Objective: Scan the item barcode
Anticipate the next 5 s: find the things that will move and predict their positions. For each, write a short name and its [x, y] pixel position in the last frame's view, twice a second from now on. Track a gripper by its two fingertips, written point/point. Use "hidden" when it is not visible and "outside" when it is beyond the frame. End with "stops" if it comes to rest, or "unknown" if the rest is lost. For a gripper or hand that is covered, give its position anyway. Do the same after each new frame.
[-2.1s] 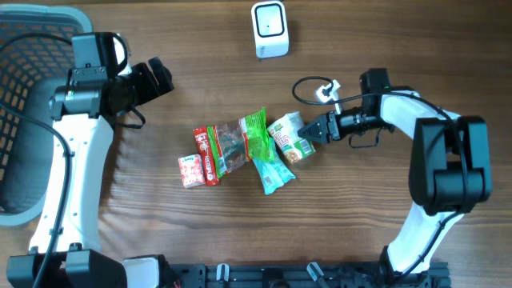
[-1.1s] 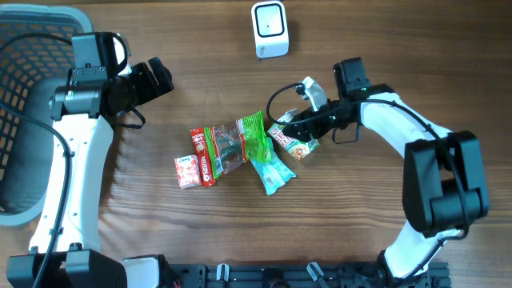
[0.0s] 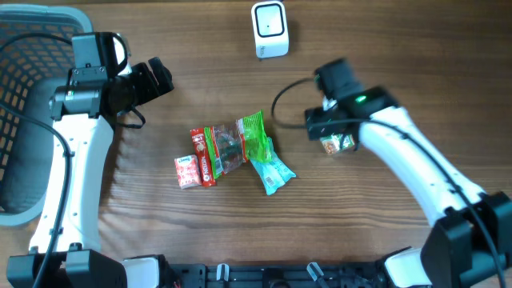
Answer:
instant noodle cup: [333, 130] [330, 130] [307, 130] [283, 129] [284, 129] [282, 130] [278, 130] [283, 128] [292, 124] [319, 87] [300, 38]
right gripper: [309, 118]/[313, 134] [332, 114]/[336, 125] [306, 133]/[312, 137] [281, 136]/[287, 140] [279, 126]/[287, 133] [278, 124]/[285, 130] [275, 125]/[284, 131] [277, 125]/[286, 132] [291, 122]/[297, 129] [319, 86]/[326, 94] [298, 38]/[306, 52]

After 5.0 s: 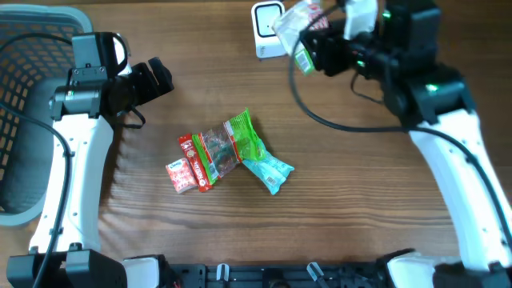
instant noodle cup: [302, 34] [286, 91] [289, 100] [289, 105] [290, 105] [290, 103] [288, 105] [309, 73] [317, 30] [292, 15] [276, 15]
right gripper: [301, 36]/[309, 50] [269, 65]/[281, 90] [274, 84]/[286, 102] [278, 99]/[289, 108] [279, 101]/[289, 108] [278, 102]/[289, 108] [276, 105]/[287, 111] [299, 72]/[307, 80] [306, 29]/[314, 41] [284, 14]/[294, 26] [282, 6]/[283, 17]

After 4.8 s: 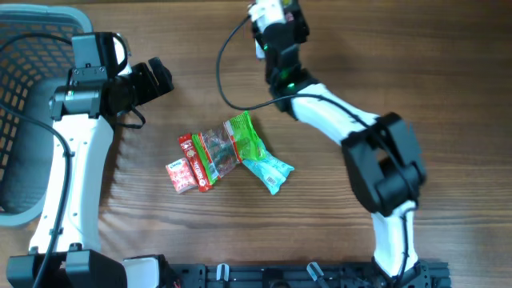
instant noodle cup: [280, 11] [275, 17] [303, 24] [368, 96] [394, 125] [394, 125] [394, 125] [394, 125] [394, 125] hidden [394, 125]
light blue packet: [266, 166] [266, 166] [266, 166] [266, 166] [266, 166] [266, 166] [273, 165] [283, 161] [294, 158] [300, 133] [294, 117]
right gripper: [278, 8]/[289, 14] [288, 5]/[280, 20] [310, 20]/[305, 32] [358, 80]/[363, 87] [314, 119]/[323, 126] [263, 151]/[271, 160] [265, 163]/[273, 172] [280, 160]/[286, 167] [294, 157]/[300, 163] [302, 134]/[308, 140] [297, 122]/[303, 128]

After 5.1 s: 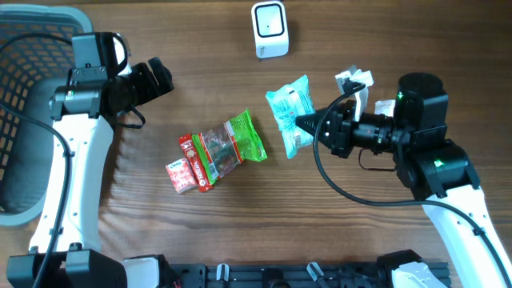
light blue packet: [293, 115] [313, 122] [321, 108] [318, 33] [277, 5] [279, 15] [309, 73] [340, 132] [335, 132] [337, 131] [347, 132]
right gripper: [296, 121]/[302, 126] [314, 126]/[318, 132] [321, 111]/[327, 119] [318, 39]/[322, 49] [279, 6]/[274, 12] [278, 14]/[273, 19] [300, 71]/[302, 76] [322, 128]/[331, 132] [312, 119]/[321, 123] [309, 114]/[317, 121] [320, 131]/[332, 134]

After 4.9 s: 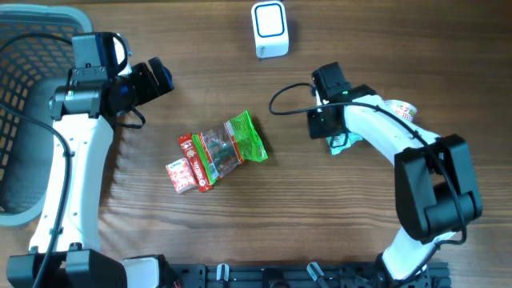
instant noodle cup: [394, 125] [402, 127] stops
light blue packet: [342, 131] [370, 136] stops
green and clear snack bag: [228, 147] [228, 147] [228, 147] [228, 147] [258, 147] [266, 146] [266, 146] [266, 146] [263, 145] [265, 147] [264, 149]
right gripper: [315, 130]/[326, 134] [342, 133]/[353, 136] [278, 122]/[286, 130] [244, 138]/[252, 150] [270, 134]/[278, 148] [266, 157]/[274, 172] [262, 168]/[270, 183] [260, 171]/[267, 188] [249, 154]/[255, 172] [253, 124]/[263, 143] [256, 141]/[264, 153]

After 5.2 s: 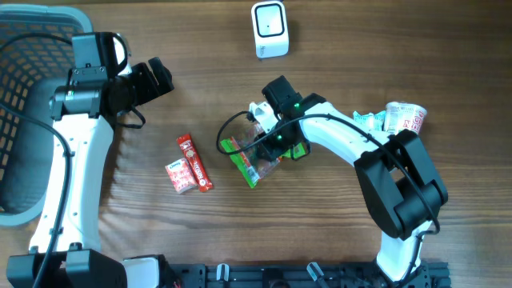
green and clear snack bag: [263, 150] [263, 152] [261, 153] [257, 156] [254, 157] [252, 155] [254, 155] [262, 155] [261, 154] [263, 155] [257, 155]
right gripper: [258, 148]/[265, 158] [254, 131]/[265, 150] [257, 140]/[265, 154] [249, 134]/[257, 152] [239, 136]/[246, 157] [232, 140]/[240, 161] [234, 140]/[241, 160] [244, 138]/[250, 158] [248, 136]/[254, 155] [250, 135]/[256, 153] [246, 138]/[252, 157]

